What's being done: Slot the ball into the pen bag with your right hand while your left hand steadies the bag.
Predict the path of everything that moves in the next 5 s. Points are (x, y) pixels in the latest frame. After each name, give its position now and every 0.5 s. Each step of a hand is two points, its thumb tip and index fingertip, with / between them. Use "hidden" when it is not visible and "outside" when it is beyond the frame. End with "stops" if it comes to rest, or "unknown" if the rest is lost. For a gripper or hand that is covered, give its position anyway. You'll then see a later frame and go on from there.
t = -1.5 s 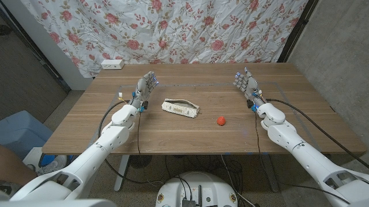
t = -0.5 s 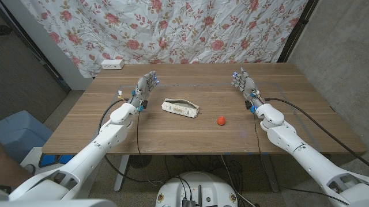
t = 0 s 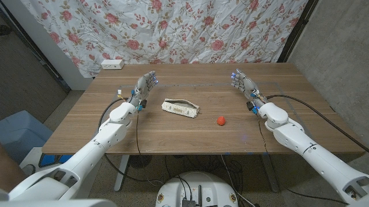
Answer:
right robot hand: (237, 70)/(233, 74) (234, 75)/(233, 76) (232, 81)/(233, 77) (229, 86)/(233, 79) (227, 96)/(230, 84) (225, 105)/(228, 89) (225, 112)/(226, 95) (224, 118)/(223, 100) (224, 124)/(221, 106) (224, 126)/(219, 109) (224, 127)/(217, 112)

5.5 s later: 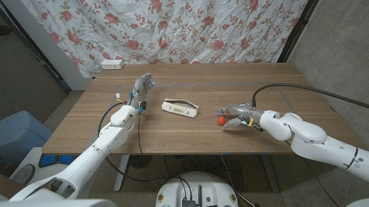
small orange ball: (221, 121) (221, 121) (221, 121) (221, 121) (221, 121) (221, 119) (222, 116) (223, 113) (222, 109) (221, 106) (221, 103)
left robot hand: (145, 78)/(150, 74) (144, 78)/(150, 75) (144, 78)/(149, 75) (143, 79)/(149, 75) (143, 79)/(149, 75) (144, 78)/(150, 75) (148, 79)/(153, 75) (153, 79)/(158, 75) (158, 78)/(163, 75) (162, 79)/(168, 76) (165, 81)/(171, 80)
right robot hand: (223, 127)/(216, 113) (222, 126)/(216, 114) (221, 126)/(217, 115) (221, 126)/(217, 116) (221, 125)/(218, 117) (221, 124)/(218, 116) (222, 121)/(220, 112) (223, 118)/(221, 109) (222, 114)/(220, 105) (221, 111)/(219, 103) (221, 108)/(219, 100)

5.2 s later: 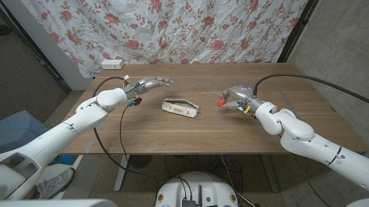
small orange ball: (221, 102) (221, 100) (221, 99) (221, 99) (222, 99) (223, 98) (223, 97) (222, 97) stops
left robot hand: (165, 83)/(172, 81) (166, 85)/(174, 81) (167, 87)/(176, 82) (170, 89)/(178, 83) (172, 91)/(180, 84) (175, 93)/(181, 85) (177, 97)/(183, 87) (180, 101)/(183, 89) (180, 103)/(184, 91) (178, 104)/(183, 92) (177, 105)/(181, 92)
right robot hand: (221, 107)/(220, 98) (220, 105)/(219, 97) (220, 103)/(219, 95) (221, 103)/(220, 95) (222, 103)/(221, 95) (222, 102)/(222, 94) (223, 101)/(222, 94) (222, 101)/(222, 93) stops

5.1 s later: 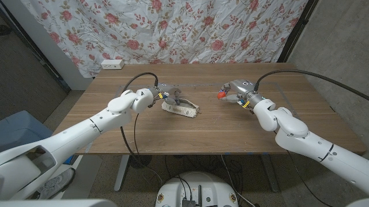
small orange ball: (221, 95) (221, 94) (218, 93) (213, 91) (207, 91) (202, 92) (197, 92) (193, 94) (188, 95) (184, 97) (181, 99)
right robot hand: (221, 99)/(221, 91) (220, 98)/(220, 91) (217, 97)/(217, 89) (212, 95)/(212, 88) (207, 95)/(207, 88) (202, 96)/(201, 88) (197, 96)/(196, 89) (193, 98)/(191, 90) (188, 100)/(187, 92) (185, 101)/(183, 94) (182, 103)/(180, 95)

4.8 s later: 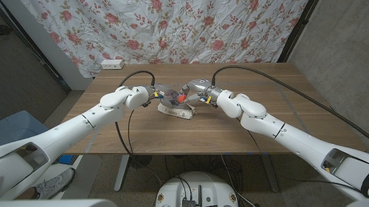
small orange ball: (182, 98) (180, 99) (179, 101) (179, 102) (179, 102) (180, 104) (182, 106) stops
right robot hand: (183, 102)/(180, 95) (181, 103)/(179, 96) (180, 105)/(178, 97) (180, 106)/(177, 98) (180, 106)/(177, 98) (181, 106)/(178, 98) (181, 105)/(179, 97) (182, 103)/(180, 95) (183, 101)/(182, 93) (185, 98)/(186, 90) (187, 95)/(189, 87)

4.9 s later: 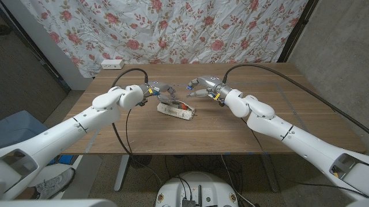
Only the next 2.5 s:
left robot hand: (171, 103)/(175, 91) (171, 99)/(174, 90) (168, 91)/(175, 86) (167, 86)/(174, 82) (164, 82)/(172, 78) (163, 81)/(169, 76)
right robot hand: (187, 95)/(188, 87) (190, 92)/(192, 85) (194, 87)/(197, 80) (198, 82)/(201, 76) (202, 79)/(205, 75) (206, 76)/(209, 74)

